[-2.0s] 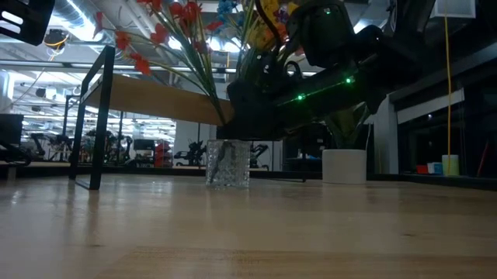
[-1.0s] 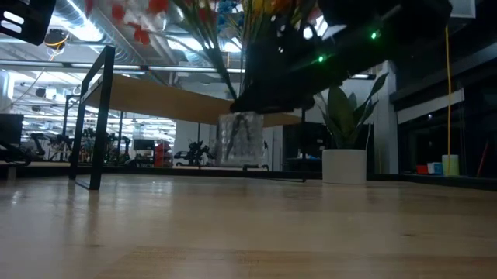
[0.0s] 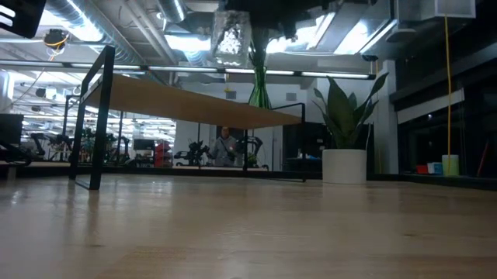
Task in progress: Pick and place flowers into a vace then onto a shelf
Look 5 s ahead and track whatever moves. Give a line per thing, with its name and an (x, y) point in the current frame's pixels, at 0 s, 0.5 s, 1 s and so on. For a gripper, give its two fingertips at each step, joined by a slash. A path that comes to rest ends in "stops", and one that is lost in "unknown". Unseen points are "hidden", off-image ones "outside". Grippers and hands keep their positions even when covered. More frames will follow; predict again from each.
clear textured glass vase: (231, 36) (202, 59) (181, 73) (174, 71) (168, 68) (167, 69) (167, 69) (166, 70) (168, 71) (170, 73) (174, 77)
robot's right gripper: (225, 12)/(229, 20) (198, 36)/(203, 42) (175, 54)/(181, 58) (168, 45)/(174, 50) (164, 48)/(171, 53) (163, 51)/(170, 57) (163, 53)/(171, 59) (161, 52)/(169, 57) (163, 53)/(170, 59) (163, 54)/(174, 62) (163, 58)/(177, 66)

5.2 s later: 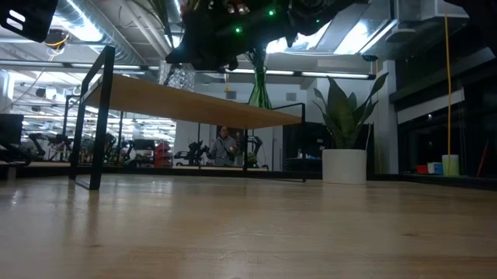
robot's left gripper: outside outside outside outside outside outside outside outside outside (74, 1)/(74, 1) (93, 18)/(93, 18)
robot's right gripper: (167, 63)/(183, 69) (168, 63)/(184, 69) (171, 50)/(187, 57) (188, 40)/(202, 46) (198, 42)/(204, 45) (231, 26)/(231, 26) (264, 45)/(265, 45) (287, 53)/(288, 54) (312, 64)/(312, 65) (307, 63)/(307, 64) (306, 66)/(305, 66)

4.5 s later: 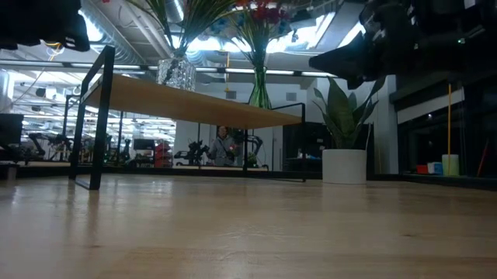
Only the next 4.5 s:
robot's left gripper: (74, 1)/(74, 1) (93, 18)/(93, 18) (119, 31)/(118, 31) (127, 36)/(127, 36) stops
robot's right gripper: (307, 63)/(307, 64) (306, 66)/(305, 66) (306, 61)/(306, 61) (321, 45)/(321, 45) (361, 60)/(361, 60) (368, 59)/(367, 60) (367, 65)/(366, 66) (376, 90)/(375, 91) (393, 72)/(391, 73) (394, 64)/(392, 66)

